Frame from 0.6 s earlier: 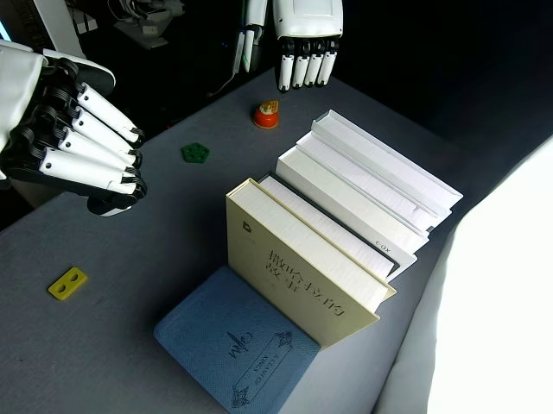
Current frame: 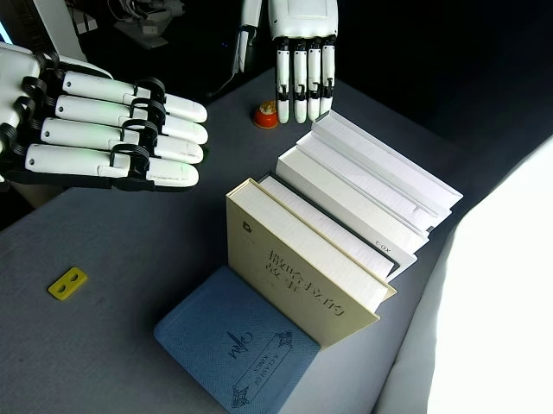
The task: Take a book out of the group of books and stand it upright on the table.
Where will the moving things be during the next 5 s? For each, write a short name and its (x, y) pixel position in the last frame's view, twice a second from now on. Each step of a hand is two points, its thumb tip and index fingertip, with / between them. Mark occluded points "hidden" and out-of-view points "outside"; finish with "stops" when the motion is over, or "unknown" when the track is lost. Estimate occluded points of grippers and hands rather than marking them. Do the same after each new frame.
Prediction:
black hardcover book: (313, 248) (313, 248) (313, 248) (313, 248) (313, 248) (313, 248) (309, 244) (289, 230) (259, 207) (241, 197) (235, 201)
left robot hand: (114, 90)/(205, 115) (128, 95)/(220, 111) (152, 103)/(242, 113) (197, 116)/(284, 127) (231, 134)/(305, 161) (245, 142)/(292, 181) (236, 139)/(278, 181) (199, 120)/(251, 171) (162, 98)/(216, 147) (147, 99)/(191, 143) (143, 129)/(176, 163)

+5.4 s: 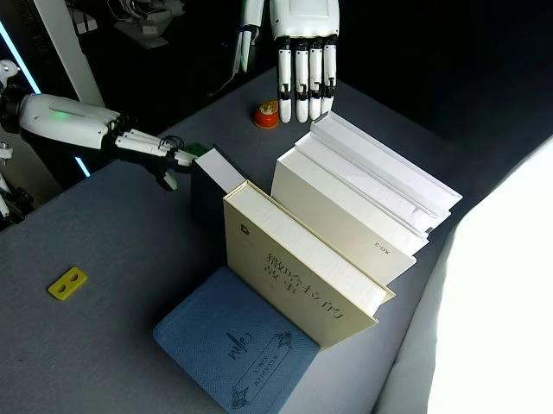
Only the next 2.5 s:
left robot hand: (145, 154)/(174, 188) (138, 151)/(163, 185) (129, 115)/(172, 158) (121, 101)/(178, 154) (119, 126)/(166, 180) (119, 145)/(144, 193)
right robot hand: (245, 71)/(285, 122) (245, 71)/(285, 122) (246, 71)/(287, 122) (248, 72)/(288, 121) (252, 72)/(288, 109) (254, 72)/(288, 91)

